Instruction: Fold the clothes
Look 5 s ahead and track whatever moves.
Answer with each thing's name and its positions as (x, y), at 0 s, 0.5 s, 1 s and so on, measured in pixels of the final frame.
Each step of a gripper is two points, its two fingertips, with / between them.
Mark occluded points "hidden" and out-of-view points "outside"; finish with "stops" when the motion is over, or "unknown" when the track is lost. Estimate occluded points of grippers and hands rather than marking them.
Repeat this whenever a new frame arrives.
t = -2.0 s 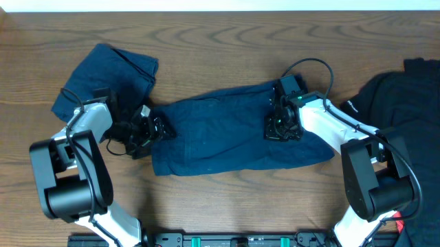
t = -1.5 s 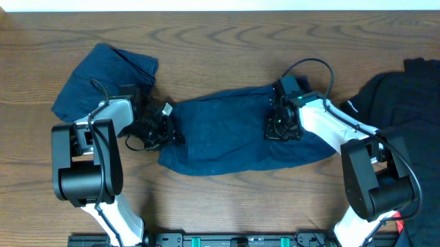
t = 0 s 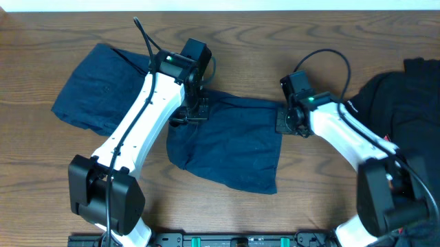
navy blue shorts: (228, 139) (231, 140) (238, 142) (240, 142) (241, 143) (240, 143) (240, 143) (250, 144) (257, 145) (246, 146) (239, 147)
robot's left gripper: (192, 120)/(195, 120) (195, 121)/(198, 121) (229, 121)/(232, 121) (245, 134)/(255, 135) (237, 138)/(259, 140) (219, 123)/(245, 127) (192, 128)/(219, 131) (192, 126)/(219, 128) (205, 145)/(232, 148) (215, 154)/(218, 154) (193, 148)/(212, 148)
robot's right gripper: (285, 127)/(285, 127) (279, 127)/(279, 127) (278, 126)/(278, 126) (280, 127)/(280, 127) (304, 124)/(307, 125) (270, 129)/(281, 128) (244, 152)/(254, 148) (286, 155)/(289, 155) (280, 123)/(293, 124) (281, 126)/(281, 126) (259, 140)/(274, 140)

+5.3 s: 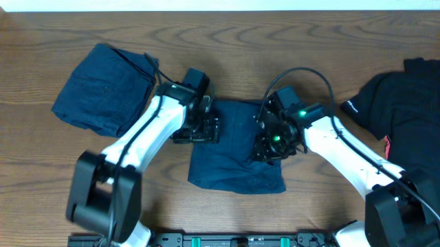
navy blue shorts: (239, 147) (253, 148) (273, 151) (275, 151) (275, 151) (275, 149) (274, 143) (274, 141) (268, 142) (256, 139) (250, 138)
robot's left gripper: (192, 139)/(218, 140) (214, 129)/(240, 132) (240, 133)/(246, 136) (208, 116)/(229, 122) (244, 141)/(251, 144) (231, 185)/(238, 187) (221, 188)/(227, 190) (211, 145)/(226, 145) (245, 171)/(247, 172) (225, 170)/(227, 170) (182, 139)/(186, 138)
robot's right gripper: (252, 158)/(260, 158) (285, 159)/(285, 159) (303, 168)/(303, 168) (304, 167)/(309, 168) (295, 119)/(295, 119) (275, 116)/(275, 116) (285, 112)/(288, 114) (299, 152)/(299, 152) (294, 166)/(294, 166) (272, 173)/(272, 173) (273, 128)/(273, 128)

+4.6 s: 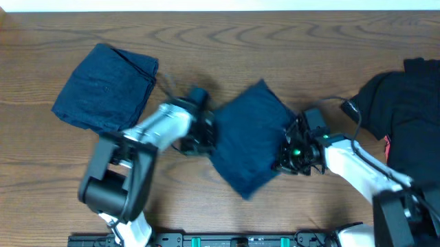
navy blue shorts: (253, 138) (250, 138) (246, 138) (243, 139) (245, 138) (248, 138) (251, 138) (244, 125) (191, 68) (116, 72) (113, 80)
robot's left gripper: (210, 154)/(211, 154) (179, 139)/(190, 136) (173, 152)/(195, 144) (189, 153)/(207, 140) (210, 151)/(225, 138) (218, 144)/(223, 141) (225, 143)/(236, 141) (235, 141)/(236, 141) (182, 50)/(183, 50) (101, 61)/(101, 60) (99, 96)/(101, 89)
robot's right gripper: (271, 167)/(271, 167) (277, 137)/(277, 137) (275, 155)/(275, 155) (276, 141)/(276, 141) (274, 144)/(274, 144) (273, 144)/(273, 144) (274, 145)/(274, 145) (282, 151)/(282, 151) (296, 130)/(296, 130) (297, 135)/(297, 135) (297, 139)/(297, 139)

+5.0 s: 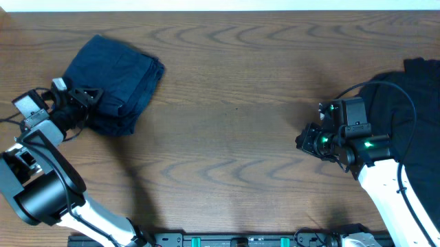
robot's left gripper: (99, 98)/(102, 90) (81, 97)/(94, 78) (133, 132)/(169, 139) (123, 136)/(164, 145) (121, 135)/(162, 145) (121, 135)/(162, 145) (121, 135)/(162, 145) (121, 135)/(162, 145) (121, 135)/(162, 145) (115, 111)/(159, 120) (112, 123)/(156, 129)
robot's right gripper: (297, 139)/(297, 139) (295, 136)/(295, 136) (300, 97)/(302, 97) (288, 104)/(320, 97) (291, 119)/(324, 115) (313, 127)/(354, 115) (314, 141)/(353, 134) (310, 142)/(346, 134) stops

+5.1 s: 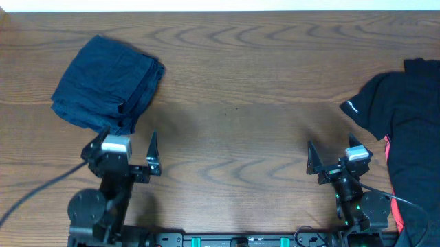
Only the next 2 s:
robot's left gripper: (111, 127)/(154, 132) (119, 132)/(159, 137) (132, 136)/(168, 142) stops

